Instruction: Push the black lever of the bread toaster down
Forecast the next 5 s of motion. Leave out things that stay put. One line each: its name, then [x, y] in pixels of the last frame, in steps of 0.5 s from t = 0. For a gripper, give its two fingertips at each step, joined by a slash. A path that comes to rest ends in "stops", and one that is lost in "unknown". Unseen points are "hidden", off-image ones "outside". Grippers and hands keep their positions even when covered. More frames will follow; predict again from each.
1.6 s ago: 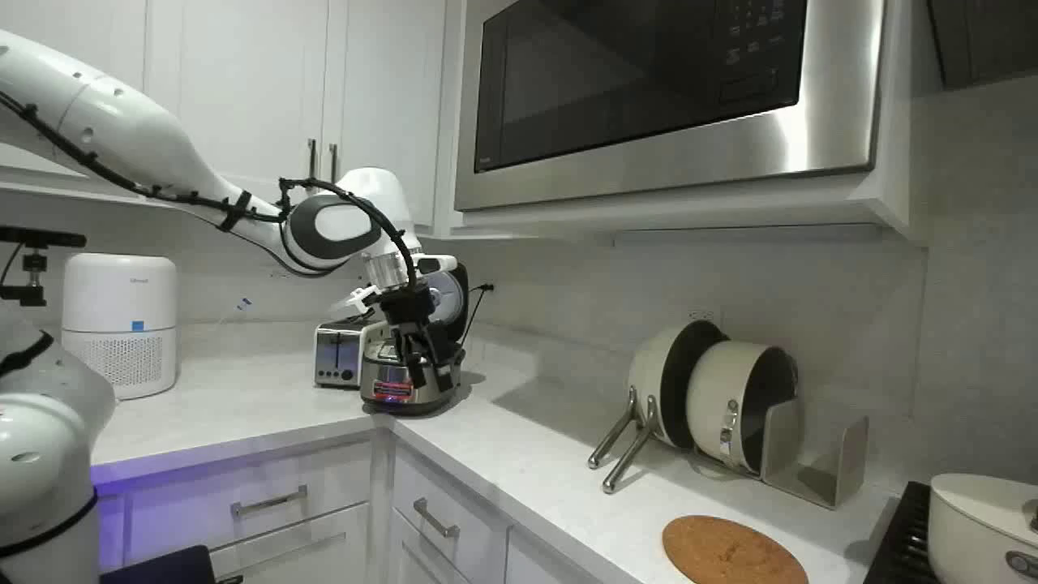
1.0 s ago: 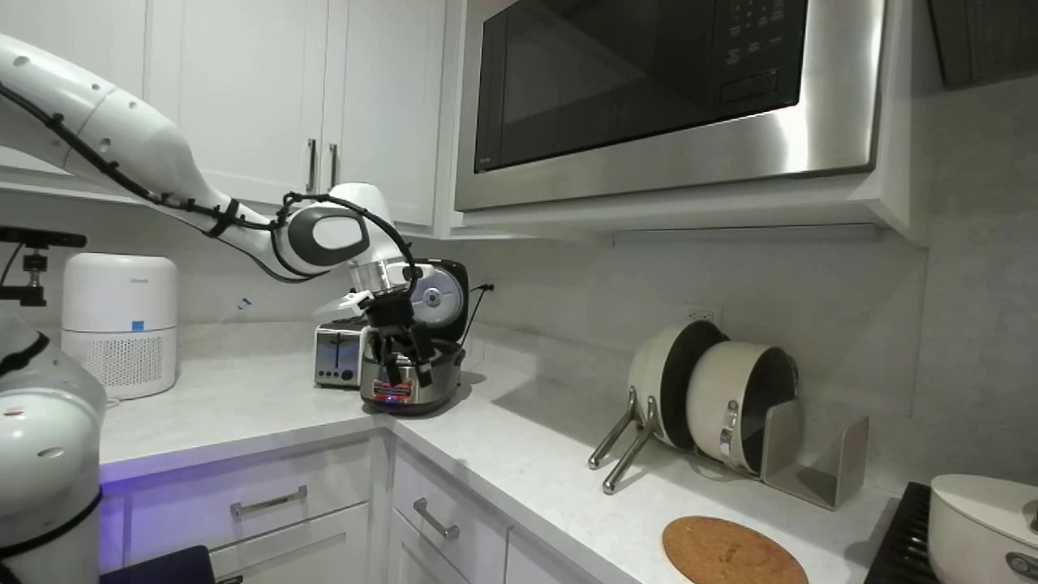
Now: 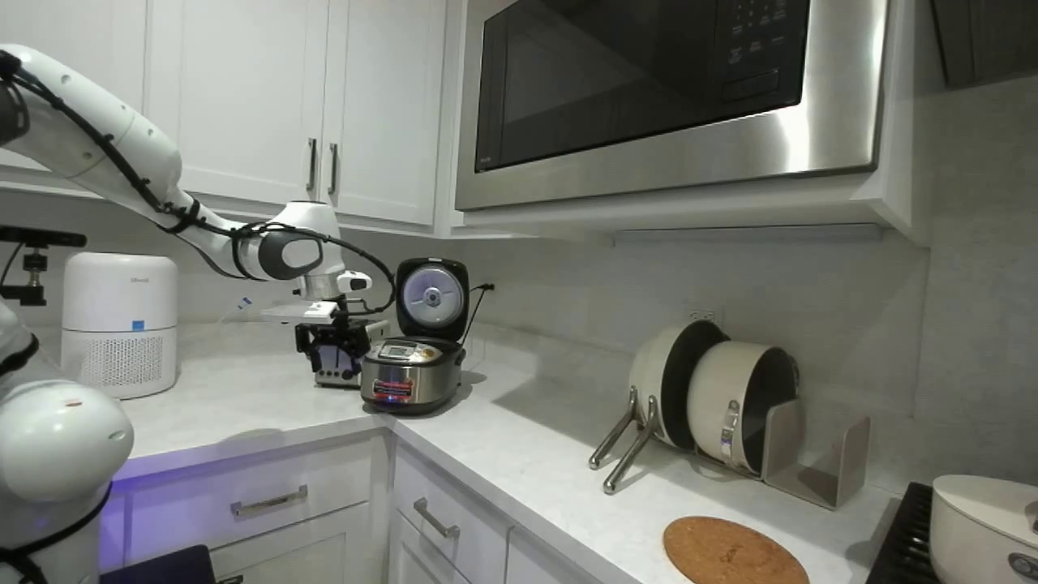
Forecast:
gripper: [357, 372]/[320, 370] [340, 369]/[301, 369] [331, 347]/[294, 349] [335, 333]/[299, 336] [346, 330]/[313, 332] [348, 329]/[325, 331] [341, 329]/[337, 329] [335, 334]/[334, 334] [334, 337]/[334, 337] stops

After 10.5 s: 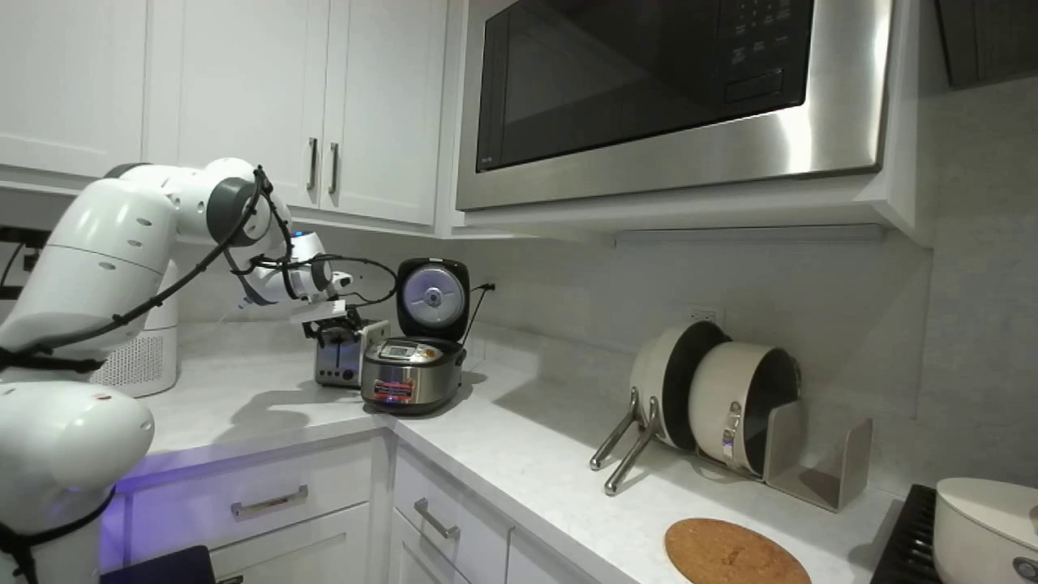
black toaster lever: [336, 339] [336, 339] [336, 339] [336, 339] [336, 343] [336, 350] [336, 357] stops
gripper: [355, 340]/[324, 345] [350, 325]/[328, 329] [343, 327]/[338, 328] [341, 331]/[341, 331] [341, 340]/[341, 340] [340, 346]/[340, 346] [339, 354]/[339, 354] [339, 360]/[339, 360] stops

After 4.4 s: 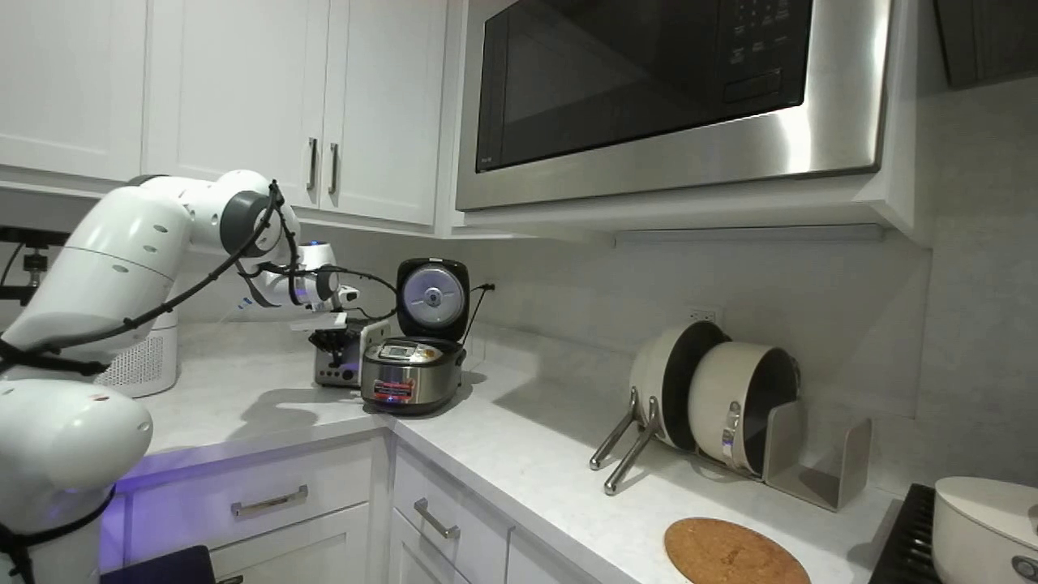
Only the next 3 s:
gripper: [338, 362]/[338, 362] [337, 366]/[337, 366] [340, 363]/[325, 364] [340, 351]/[309, 355] [348, 329]/[317, 337] [336, 309]/[303, 315] [322, 294]/[288, 295]

